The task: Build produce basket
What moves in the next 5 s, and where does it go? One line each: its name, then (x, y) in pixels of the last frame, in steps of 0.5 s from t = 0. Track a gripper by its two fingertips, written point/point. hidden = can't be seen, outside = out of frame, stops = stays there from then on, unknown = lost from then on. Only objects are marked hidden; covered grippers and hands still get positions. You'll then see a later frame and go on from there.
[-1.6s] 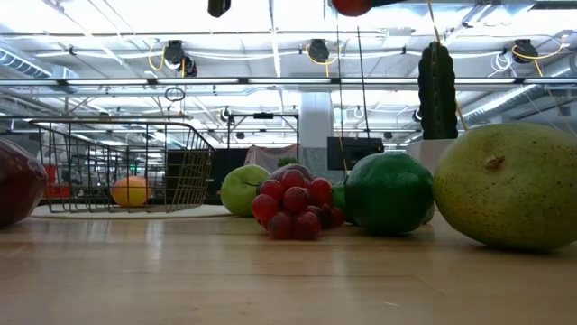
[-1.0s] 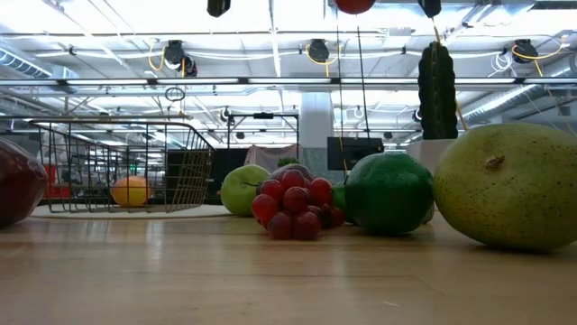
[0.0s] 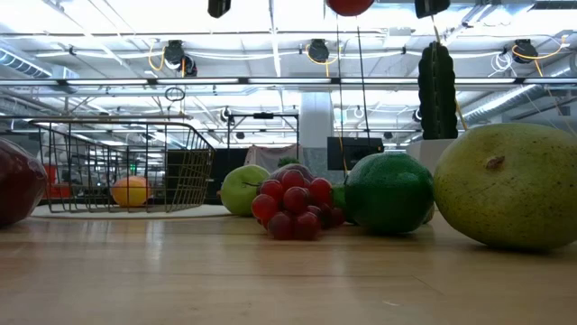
robot's left gripper: outside outside outside outside outside outside (316, 0)/outside (325, 6)/outside (338, 11)/outside stops

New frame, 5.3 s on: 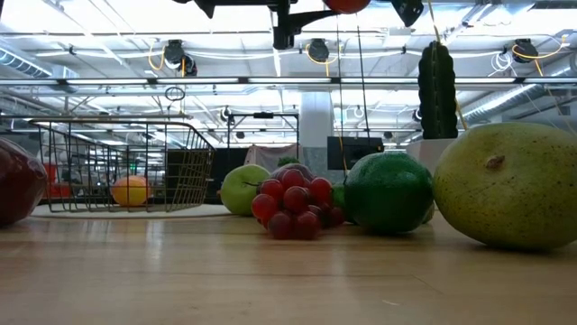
bright red round fruit: (346, 0) (341, 0) (323, 6) (276, 38) (211, 84) (175, 116) (173, 136) (181, 151) (180, 172) (178, 185) (178, 186)
robot's left gripper: (341, 7)/outside (340, 6)/outside (320, 8)/outside (264, 66)/(271, 28) (199, 93)/(216, 67) (158, 122)/(182, 110) (160, 139)/(187, 128) (173, 153)/(201, 143) (169, 153)/(201, 143) (176, 121)/(200, 107) (181, 90)/(196, 73)
robot's right gripper: outside outside outside/(400, 16) outside/(408, 17) outside/(409, 18) (404, 5)/(403, 24) (403, 6)/(402, 25) (403, 7)/(402, 25) (403, 7)/(402, 25) (402, 6)/(402, 25) (405, 11)/(408, 31)

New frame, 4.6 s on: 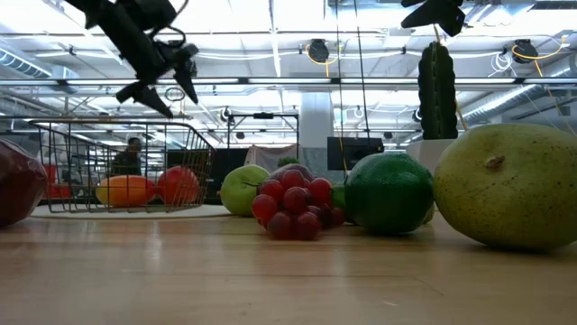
robot's left gripper: (176, 113)/(198, 99) (183, 87)/(197, 70) (199, 68)/(209, 50) (201, 52)/(209, 32) (136, 69)/(143, 47) (77, 88)/(88, 69) (4, 104)/(48, 87) outside/(44, 124) outside/(33, 157) outside/(46, 165) outside/(31, 180)
robot's right gripper: (402, 6)/(402, 25) (408, 15)/(411, 35) (418, 27)/(422, 46) (420, 30)/(425, 49) (420, 30)/(425, 49) (419, 29)/(424, 48) (420, 39)/(425, 57) (430, 44)/(433, 63) (430, 40)/(433, 61) stops

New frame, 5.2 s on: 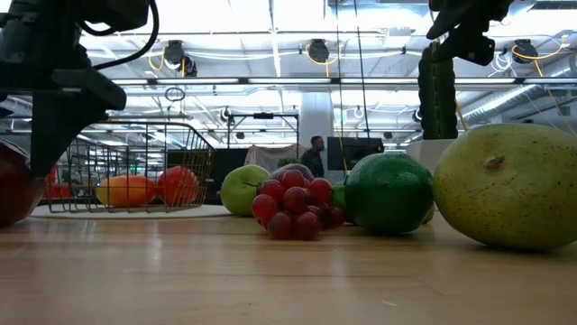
dark red apple: (0, 182) (10, 175) (20, 168) (143, 92) (266, 15) hidden hidden (269, 11) (270, 9) (272, 5) (275, 1)
robot's left gripper: outside/(33, 180) outside/(30, 176) (2, 163)/(68, 149) (153, 93)/(202, 47) (270, 12)/outside outside outside (265, 9)/outside (255, 27)/outside (257, 20)/outside (264, 8)/outside

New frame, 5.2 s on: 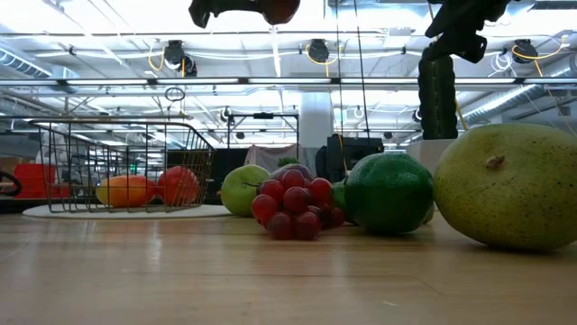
dark red apple: (276, 0) (274, 4) (272, 7) (272, 9) (272, 9) (242, 48) (214, 80) (186, 113) (158, 145) (156, 158) (148, 171)
robot's left gripper: (264, 8)/outside (263, 16)/outside (263, 14)/outside (265, 10)/outside (264, 13)/outside (229, 56)/(243, 30) (175, 92)/(188, 78) (163, 112)/(166, 104) (160, 141)/(162, 136) (157, 148)/(159, 143) (160, 148)/(168, 137)

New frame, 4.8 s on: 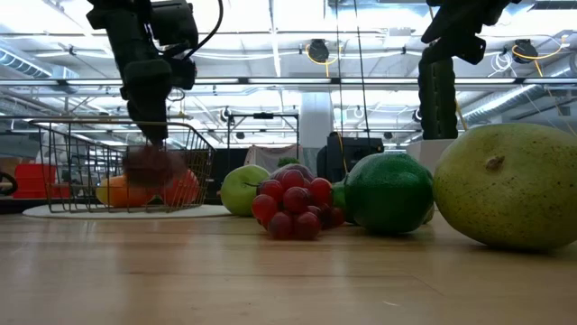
dark red apple: (154, 166) (138, 178) (124, 188) stops
robot's left gripper: (162, 148)/(166, 139) (162, 142)/(182, 126) (210, 111)/(233, 80) (221, 101)/(243, 67) (240, 84)/(261, 44) (250, 66)/(271, 19) (260, 16)/outside (261, 1)/outside (259, 8)/outside (261, 5)/outside (261, 2)/outside
robot's right gripper: (423, 42)/(424, 60) (423, 42)/(425, 60) (427, 46)/(430, 65) (455, 60)/(457, 78) (492, 84)/(492, 97) (531, 96)/(533, 106) (542, 109)/(541, 117) (547, 121)/(539, 125) (541, 139)/(518, 138) (548, 151)/(524, 154) (529, 149)/(511, 153)

